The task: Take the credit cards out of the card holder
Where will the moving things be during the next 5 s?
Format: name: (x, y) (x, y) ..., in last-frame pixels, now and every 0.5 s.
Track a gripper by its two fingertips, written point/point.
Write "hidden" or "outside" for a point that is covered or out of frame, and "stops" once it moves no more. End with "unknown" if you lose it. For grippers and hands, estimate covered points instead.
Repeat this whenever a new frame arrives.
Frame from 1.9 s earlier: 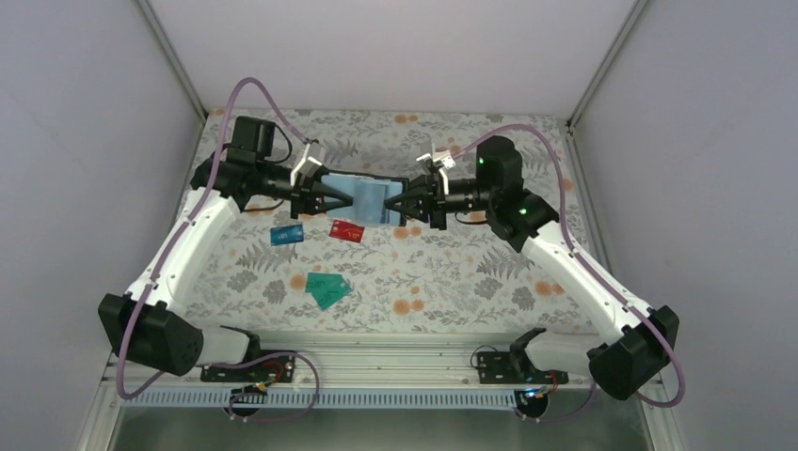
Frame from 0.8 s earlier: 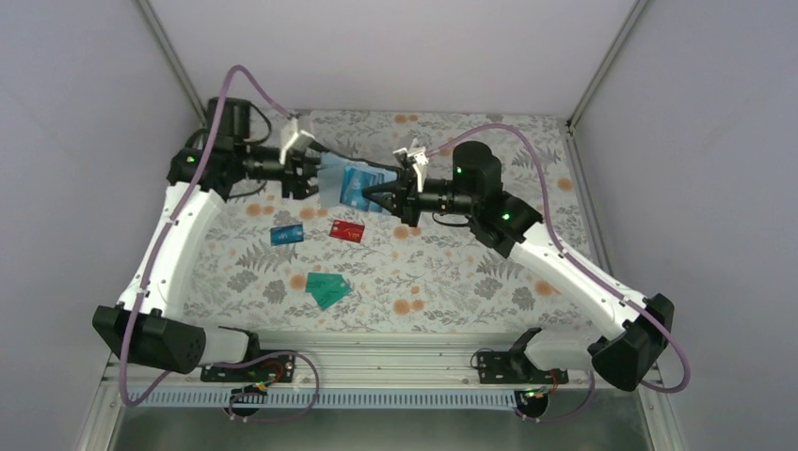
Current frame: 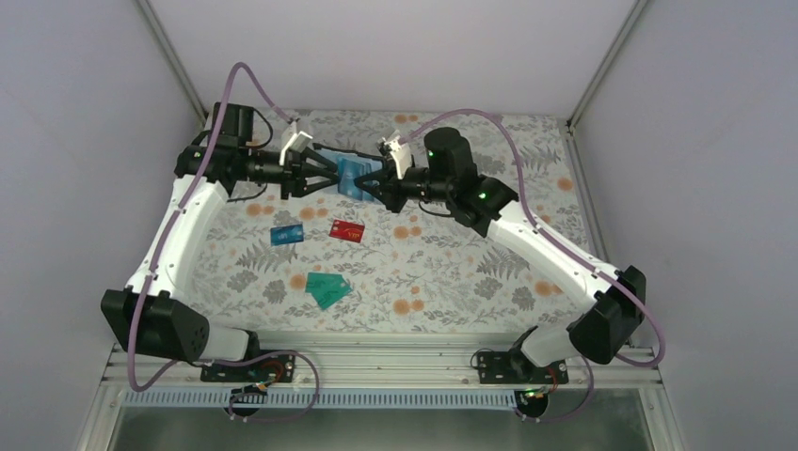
blue card holder: (353, 176) (358, 182) (353, 179) (353, 178) (360, 176) (380, 167) (397, 160) (398, 160) (399, 159) (402, 157) (402, 153)
blue credit card: (357, 179) (352, 188) (349, 186) (349, 184) (348, 181) (335, 177) (291, 190) (281, 228) (280, 244) stops
robot's left gripper: (336, 168)/(338, 179) (340, 177)/(340, 185) (338, 182)/(338, 183) (339, 180)/(339, 181) (339, 178)/(339, 180) (337, 173)/(337, 174) (294, 181)/(294, 182) (276, 228)/(276, 229) (284, 234)/(284, 237) (293, 178)/(296, 205) (322, 133)/(329, 168)
robot's right gripper: (355, 182)/(357, 179) (352, 192)/(353, 188) (363, 190)/(367, 179) (367, 190)/(367, 187) (371, 187)/(371, 184) (390, 183)/(391, 180) (410, 172)/(411, 170) (411, 173)/(412, 171) (412, 173)/(413, 171) (415, 171)/(416, 169) (419, 162)/(421, 162)

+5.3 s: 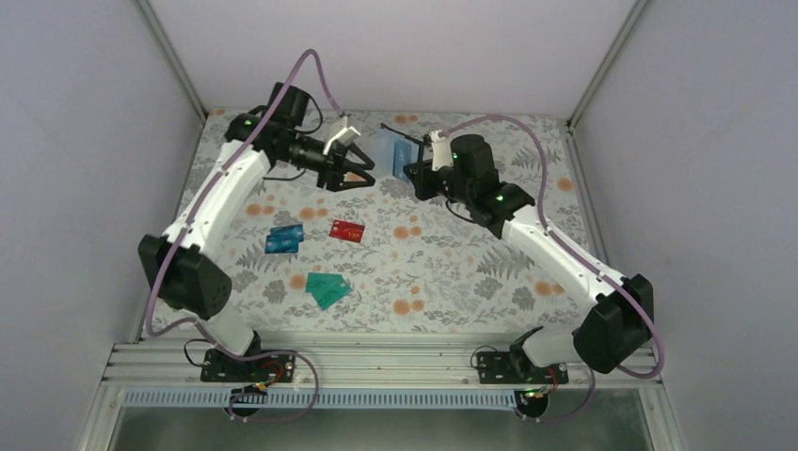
blue card holder: (399, 153) (383, 160) (377, 166) (379, 178) (380, 183) (378, 184) (379, 184) (386, 182) (399, 177) (409, 173) (417, 172)
blue credit card: (403, 158) (383, 165) (374, 172) (375, 185) (375, 189) (376, 191) (374, 192) (362, 188) (315, 216) (277, 242) (280, 237)
robot's left gripper: (373, 166)/(374, 182) (370, 161)/(374, 172) (369, 164)/(370, 172) (371, 183)/(371, 184) (370, 184)/(369, 191) (365, 184)/(365, 186) (362, 184)/(362, 185) (352, 181)/(352, 181) (290, 215)/(291, 216) (278, 239)/(278, 240) (293, 201)/(293, 229)
robot's right gripper: (405, 168)/(408, 167) (384, 178)/(386, 176) (379, 181)/(380, 179) (379, 184)/(386, 170) (384, 189)/(385, 187) (385, 191)/(385, 189) (389, 192)/(389, 188) (399, 191)/(399, 188) (417, 178)/(419, 176) (419, 179)/(421, 177) (425, 176)/(427, 174)

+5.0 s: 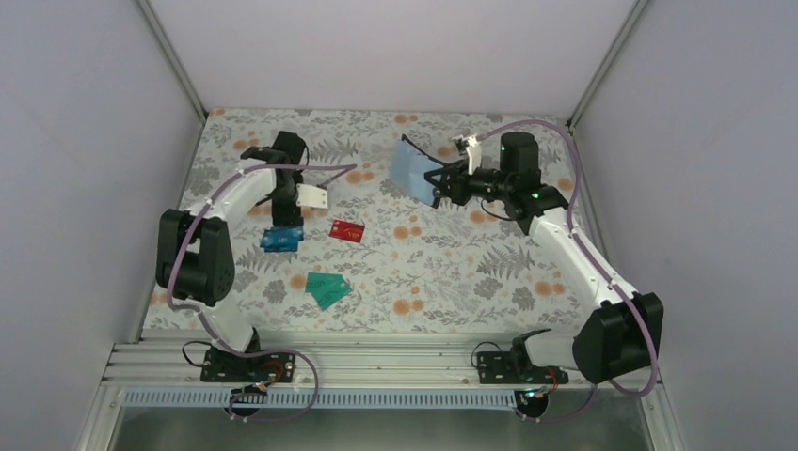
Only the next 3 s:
blue card holder: (418, 172) (430, 183) (424, 199) (437, 220) stops
robot's left gripper: (295, 197)/(295, 227) (279, 157)/(304, 186) (264, 165)/(297, 181) (257, 169)/(291, 183) (257, 172)/(291, 183) (250, 197)/(287, 203) (250, 193)/(288, 200)
robot's right gripper: (426, 175)/(428, 174) (437, 182)/(438, 182) (431, 196)/(433, 196) (468, 190)/(498, 202) (495, 161)/(529, 172) (508, 196)/(545, 205) (501, 197)/(537, 202)

